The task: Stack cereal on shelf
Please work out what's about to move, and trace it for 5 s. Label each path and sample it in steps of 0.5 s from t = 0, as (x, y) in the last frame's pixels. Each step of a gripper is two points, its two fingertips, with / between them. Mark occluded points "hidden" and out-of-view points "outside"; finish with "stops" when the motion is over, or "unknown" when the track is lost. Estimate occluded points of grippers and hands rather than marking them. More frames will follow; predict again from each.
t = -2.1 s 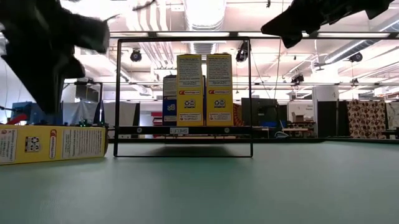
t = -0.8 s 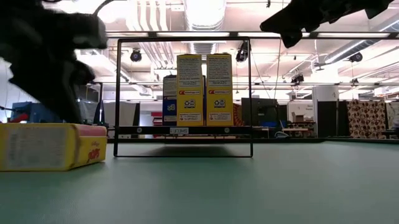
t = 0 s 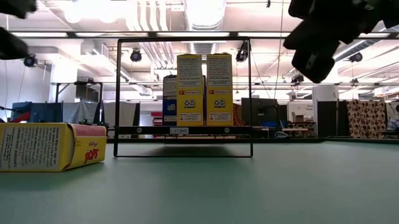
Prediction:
yellow Corn Pops cereal box: (36, 146) (51, 146) (65, 147) (80, 147) (97, 147) (115, 147) (132, 147) (126, 141) (130, 141) (142, 147) (142, 147)
robot's left gripper: outside outside outside (20, 168)/(20, 168) (53, 153)/(53, 153) (82, 102)/(82, 102) (76, 119)/(76, 119) (62, 121)/(62, 121) (41, 127)/(41, 127) (51, 114)/(51, 114) (93, 110)/(93, 110)
robot's right gripper: (286, 43)/(286, 43) (295, 65)/(295, 65) (297, 109)/(297, 109) (263, 111)/(264, 114) (234, 85)/(247, 112) (230, 101)/(248, 132) (201, 109)/(222, 140) (196, 103)/(219, 138) (184, 89)/(208, 128) (162, 57)/(186, 100) (163, 63)/(189, 103)

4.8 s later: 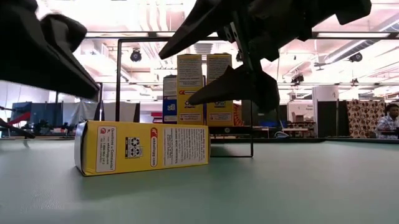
yellow Corn Pops cereal box: (142, 147) (142, 147) (142, 147) (139, 143) (137, 140) (134, 135) (133, 131) (132, 131) (130, 129) (127, 122) (126, 119)
black metal shelf: (184, 100) (184, 100) (184, 100) (184, 100) (184, 100) (184, 100) (184, 100) (180, 100) (174, 100) stops
robot's left gripper: (94, 92)/(94, 92) (83, 114)/(83, 114) (84, 118)/(84, 118) (90, 112)/(90, 112) (88, 119)/(88, 119) (72, 124)/(72, 124) (71, 124)/(71, 124) (71, 124)/(71, 124) (67, 125)/(67, 125) (58, 130)/(58, 130) (64, 123)/(64, 123)
robot's right gripper: (162, 61)/(187, 101) (167, 70)/(193, 110) (169, 74)/(195, 112) (169, 74)/(195, 112) (169, 75)/(195, 112) (175, 85)/(202, 121) (173, 87)/(200, 119) (171, 92)/(199, 123) (153, 82)/(181, 120) (149, 71)/(172, 107) (150, 72)/(172, 106)

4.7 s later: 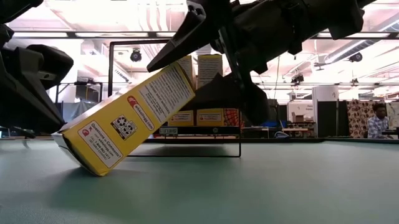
yellow Corn Pops cereal box: (126, 119) (126, 119) (126, 119) (126, 117) (124, 114) (123, 110) (125, 104) (139, 88) (142, 19) hidden hidden
robot's left gripper: (58, 128)/(58, 128) (65, 121)/(65, 121) (67, 117)/(67, 117) (79, 47)/(78, 47) (117, 35)/(103, 22) (120, 36)/(105, 22) (121, 19)/(107, 3) outside outside (98, 14)/(90, 7) (93, 37)/(87, 33)
robot's right gripper: (150, 72)/(172, 106) (150, 71)/(172, 105) (152, 74)/(169, 102) (154, 68)/(170, 95) (151, 52)/(166, 81) (151, 48)/(164, 75) (150, 38)/(163, 67) (153, 19)/(164, 48) outside/(169, 4) outside outside

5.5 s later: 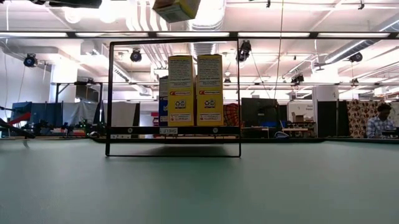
yellow Corn Pops cereal box: (177, 4) (161, 7) (156, 21) (152, 40) (149, 55) (151, 61) (152, 62) (151, 64) (146, 74) (142, 83) (140, 86)
robot's left gripper: (100, 6)/(101, 3) (99, 4)/(100, 2) (98, 4)/(100, 1) (98, 4)/(100, 1) (101, 20)/(105, 21) (108, 56)/(111, 58) (110, 66)/(114, 70) (112, 68)/(116, 73) (113, 75)/(117, 82) (118, 79)/(123, 89) (119, 81)/(123, 91)
robot's right gripper: outside outside outside/(168, 4) (150, 16)/(165, 25) (146, 29)/(161, 36) (146, 35)/(162, 42) (147, 36)/(162, 43) (147, 37)/(163, 43) (145, 37)/(161, 44) (144, 37)/(163, 46) (141, 31)/(161, 39)

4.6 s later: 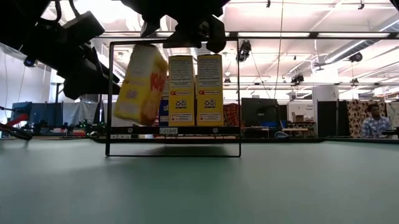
robot's left gripper: (119, 81)/(123, 91) (119, 81)/(123, 91) (126, 75)/(128, 83) (122, 71)/(123, 78) (120, 72)/(120, 78) (112, 39)/(106, 38) outside (106, 16)/(88, 2) (121, 34)/(108, 29) (122, 51)/(121, 51) (129, 74)/(129, 74)
robot's right gripper: (144, 38)/(163, 46) (140, 28)/(160, 36) outside outside outside outside outside outside outside (246, 6)/(246, 7) (246, 7)/(246, 8)

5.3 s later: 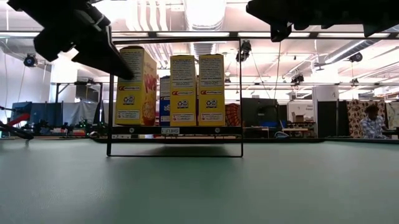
yellow Corn Pops cereal box: (136, 86) (139, 88) (139, 88) (139, 88) (139, 88) (140, 88) stops
robot's left gripper: (131, 77)/(131, 77) (140, 77)/(140, 77) outside (122, 28)/(122, 28) (120, 60)/(120, 60) (126, 73)/(126, 73) (135, 76)/(135, 76) (138, 85)/(138, 85) (130, 74)/(130, 74) (127, 9)/(127, 9) (124, 37)/(124, 37)
robot's right gripper: (246, 7)/(246, 8) (246, 7)/(246, 8) (247, 11)/(246, 12) (245, 25)/(244, 26) (241, 20)/(240, 20) (245, 4)/(245, 5) stops

